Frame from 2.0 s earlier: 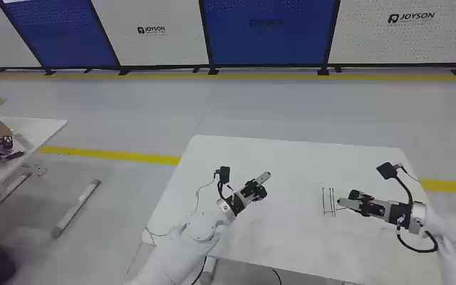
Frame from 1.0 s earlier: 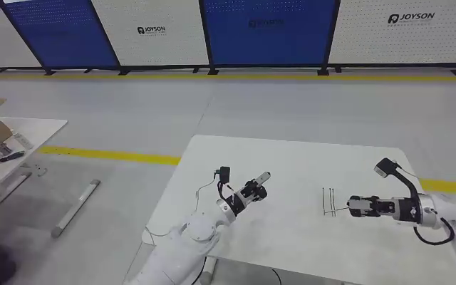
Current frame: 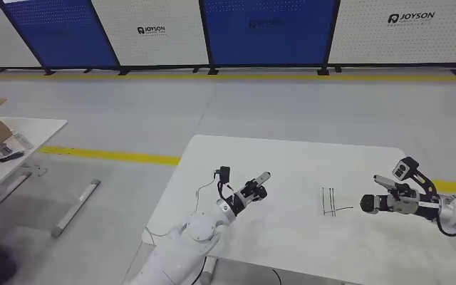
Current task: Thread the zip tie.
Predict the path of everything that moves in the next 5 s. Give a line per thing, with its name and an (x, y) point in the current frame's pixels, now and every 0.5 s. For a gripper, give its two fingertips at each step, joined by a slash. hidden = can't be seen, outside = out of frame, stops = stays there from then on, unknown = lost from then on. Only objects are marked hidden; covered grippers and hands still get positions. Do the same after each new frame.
robot's right gripper: (376, 177)/(360, 204) (375, 176)/(360, 203) (360, 179)/(372, 209) (359, 181)/(371, 210) (351, 198)/(367, 216) (350, 196)/(366, 213) (349, 196)/(362, 213) (344, 198)/(352, 210) (345, 201)/(353, 212) (346, 203)/(352, 211) (349, 207)/(349, 208)

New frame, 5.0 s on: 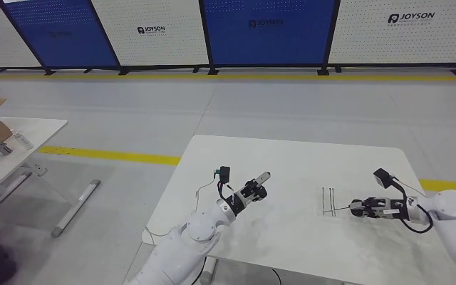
black zip tie: (338, 209) (340, 205) (347, 201) (327, 192) (301, 186) (288, 177) (283, 179) (278, 180) stops
robot's left gripper: (263, 187)/(269, 172) (263, 187)/(269, 172) (263, 187)/(269, 172) (263, 187)/(269, 172) (263, 187)/(269, 172) (267, 185)/(268, 166) (268, 185)/(270, 166) (270, 184)/(269, 164) (277, 185)/(278, 170) (280, 177)/(280, 177) (280, 181)/(281, 173)
robot's right gripper: (349, 207)/(349, 208) (352, 203)/(352, 203) (361, 200)/(361, 200) (341, 189)/(340, 189) (316, 188)/(316, 188) (293, 181)/(293, 181) (290, 180)/(290, 180) (286, 182)/(286, 182) stops

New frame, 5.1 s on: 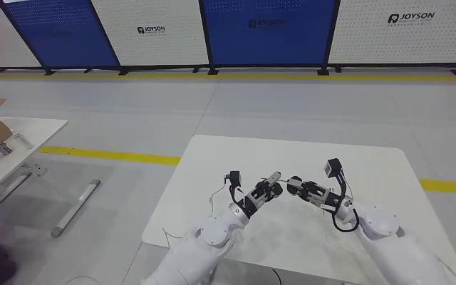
robot's left gripper: (279, 183)/(280, 172) (279, 180)/(280, 174) (279, 176)/(279, 176) (280, 178)/(280, 178) (278, 184)/(281, 175) (281, 179)/(281, 179) (280, 180)/(281, 177) (280, 178)/(280, 178) (281, 181)/(281, 181) (278, 184)/(278, 184) (281, 186)/(281, 186)
robot's right gripper: (286, 181)/(286, 181) (287, 181)/(287, 181) (287, 182)/(287, 182) (287, 182)/(287, 182) (287, 182)/(287, 182) (287, 182)/(287, 182) (287, 182)/(287, 182) (287, 182)/(287, 182) (286, 182)/(286, 187) (306, 176)/(301, 198) (304, 182)/(308, 199)

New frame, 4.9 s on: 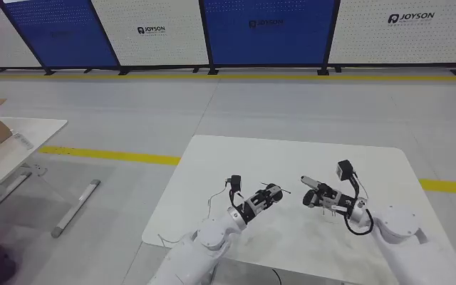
robot's right gripper: (302, 178)/(303, 197) (318, 193)/(327, 210) (331, 198)/(338, 210) (329, 199)/(357, 209) (318, 194)/(344, 203) (313, 188)/(342, 199) (320, 199)/(350, 198) (319, 195)/(347, 197) (316, 190)/(341, 197) (320, 193)/(334, 198) (322, 195)/(334, 199)

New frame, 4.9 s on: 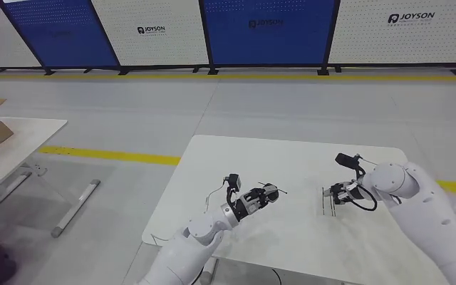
black zip tie: (331, 202) (331, 202) (331, 202) (331, 202) (331, 202) (331, 202) (331, 202) (331, 201) (331, 201) (332, 200) (342, 192)
robot's right gripper: (321, 194)/(335, 198) (324, 197)/(334, 200) (323, 196)/(335, 200) (325, 198)/(335, 201) (324, 199)/(335, 202) (326, 200)/(336, 202) (326, 200)/(335, 202) (329, 200)/(331, 201) (329, 200)/(329, 200) (329, 200)/(329, 200) (341, 189)/(341, 189)

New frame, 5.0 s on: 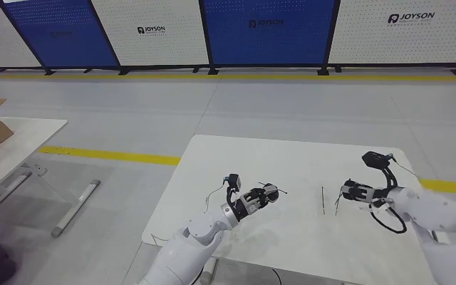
black zip tie: (273, 187) (273, 187) (273, 187) (273, 187) (273, 186) (262, 175) (261, 180) (266, 181) (267, 182) (266, 180) (265, 178)
black zip tie: (342, 192) (341, 193) (344, 173) (345, 170) (345, 170) (345, 170) (345, 170) (345, 170) (345, 170) (336, 173) (328, 176)
robot's left gripper: (277, 186)/(277, 186) (277, 186)/(277, 186) (277, 186)/(277, 186) (277, 186)/(277, 186) (278, 186)/(278, 185) (268, 173)/(268, 173) (267, 178)/(267, 178) (271, 179)/(271, 179) (272, 180)/(272, 180) (269, 177)/(269, 177) (269, 176)/(269, 176)
robot's right gripper: (341, 189)/(341, 189) (340, 190)/(340, 190) (347, 165)/(348, 165) (347, 165)/(347, 165) (347, 165)/(347, 165) (347, 165)/(347, 165) (347, 165)/(347, 165) (347, 165)/(347, 165) (347, 165)/(347, 165) (328, 173)/(328, 173) (327, 174)/(327, 174)

